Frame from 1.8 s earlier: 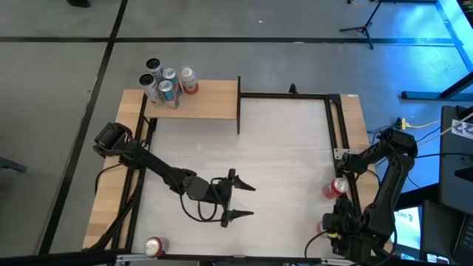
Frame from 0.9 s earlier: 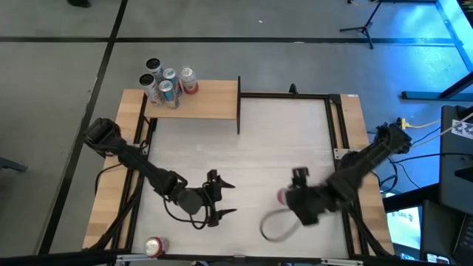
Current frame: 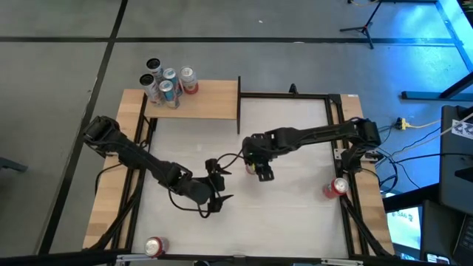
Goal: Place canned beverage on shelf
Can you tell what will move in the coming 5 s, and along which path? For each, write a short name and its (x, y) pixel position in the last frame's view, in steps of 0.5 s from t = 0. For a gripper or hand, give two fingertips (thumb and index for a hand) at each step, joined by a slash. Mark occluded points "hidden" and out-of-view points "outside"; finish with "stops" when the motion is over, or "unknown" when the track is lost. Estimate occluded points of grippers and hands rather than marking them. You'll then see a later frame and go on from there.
robot's left gripper: (232, 174)/(233, 194) (233, 170)/(235, 190) (233, 167)/(236, 187) (235, 159)/(236, 178) (238, 160)/(239, 179) (245, 152)/(250, 169) (253, 151)/(259, 167) (256, 149)/(262, 166) (256, 151)/(262, 167) (256, 154)/(261, 170) (257, 156)/(259, 169)
robot's right gripper: (255, 169)/(253, 156) (253, 173)/(250, 155) (267, 165)/(265, 151) (276, 160)/(276, 146) (274, 157)/(275, 143) (276, 158)/(277, 145) (282, 161)/(283, 148) stops

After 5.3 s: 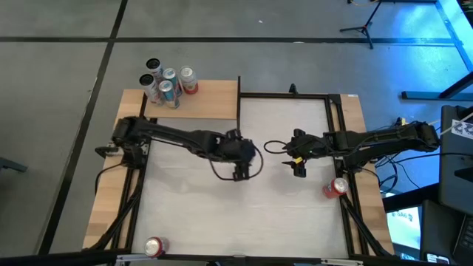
silver can with red base: hidden hidden (197, 104) (196, 100) (195, 98) (191, 98) stops
robot's left gripper: (248, 149)/(251, 163) (216, 124)/(221, 139) (197, 98)/(204, 111) (197, 88)/(203, 101) (196, 91)/(202, 103) (191, 92)/(197, 104) (190, 88)/(195, 102) (191, 88)/(196, 102) (191, 88)/(198, 101) (188, 84)/(196, 101) (196, 77)/(206, 93)

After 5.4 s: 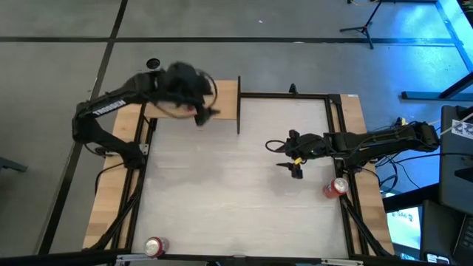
robot's left gripper: (213, 94)/(220, 110) (207, 149)/(214, 168) (195, 199)/(205, 215) (158, 227)/(176, 235) (142, 242)/(161, 249) (142, 242)/(162, 249) (145, 244)/(164, 251) (151, 244)/(165, 252) (177, 228)/(187, 239) (200, 190)/(207, 204) (223, 147)/(227, 162)
robot's right gripper: (276, 164)/(276, 151) (276, 168)/(275, 154) (278, 188)/(273, 174) (278, 195)/(272, 180) (278, 199)/(274, 184) (277, 196)/(273, 181) (277, 196)/(273, 181) (277, 196)/(273, 181) (277, 196)/(273, 181) (282, 194)/(278, 180) (280, 178)/(279, 163)

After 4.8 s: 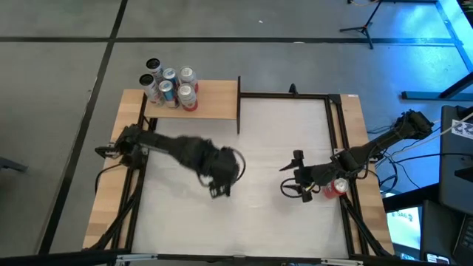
red soda can: hidden (239, 132) (226, 97) (218, 83) (213, 81) (212, 84) (212, 85) (212, 83) stops
operator's hand: outside outside outside (169, 263)/(161, 256) (164, 261)/(159, 250) (164, 259)/(160, 247) (164, 254)/(160, 242) (163, 253)/(157, 240) (162, 257)/(155, 239) outside outside
robot's left gripper: (216, 164)/(221, 179) (226, 124)/(230, 139) (216, 88)/(220, 103) (208, 76)/(212, 89) (205, 74)/(210, 86) (203, 79)/(208, 90) (204, 76)/(209, 90) (200, 70)/(205, 84) (199, 66)/(204, 82) (213, 83)/(219, 99) (220, 134)/(224, 150)
robot's right gripper: (282, 186)/(280, 171) (277, 163)/(277, 150) (278, 155)/(279, 142) (277, 145)/(279, 132) (277, 140)/(280, 127) (277, 141)/(280, 128) (277, 141)/(280, 128) (277, 141)/(280, 128) (277, 141)/(280, 128) (276, 142)/(279, 129) (281, 165)/(281, 151)

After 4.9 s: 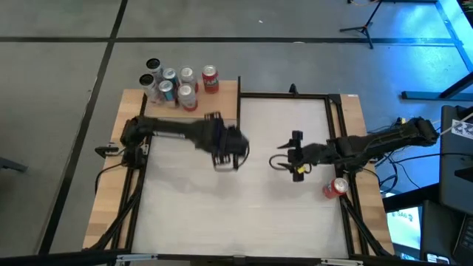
robot's left gripper: (219, 125)/(223, 142) (229, 171)/(233, 189) (232, 198)/(234, 216) (230, 209)/(232, 228) stops
robot's right gripper: (277, 162)/(277, 148) (304, 172)/(307, 159) (328, 178)/(335, 167) (333, 182)/(344, 174) (334, 186)/(344, 177) (331, 186)/(341, 177) (332, 188)/(342, 178) (334, 187)/(343, 176) (335, 186)/(345, 176) (334, 189)/(345, 178) (332, 194)/(344, 181)

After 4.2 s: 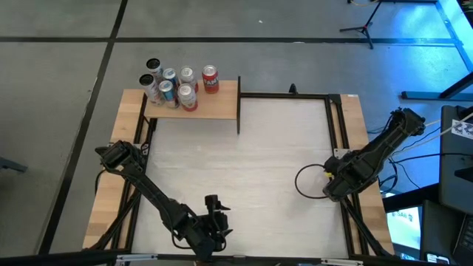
red soda can: hidden hidden hidden hidden (290, 190) (271, 172) (255, 160) stops
robot's left gripper: (231, 209)/(233, 228) (231, 209)/(233, 228) (231, 209)/(233, 228) (232, 207)/(235, 226) (231, 215)/(232, 233) (230, 220)/(229, 238) (225, 199)/(226, 216) (228, 190)/(229, 206) (231, 187)/(232, 203) (238, 182)/(239, 199) (251, 166)/(252, 184)
robot's right gripper: (335, 187)/(345, 177) (334, 190)/(347, 178) (332, 194)/(342, 183) (319, 199)/(325, 187) (296, 195)/(299, 182) (275, 176)/(276, 163) (262, 160)/(262, 146) (260, 164)/(258, 150) (262, 165)/(261, 146) (277, 174)/(277, 154) (280, 173)/(282, 152)

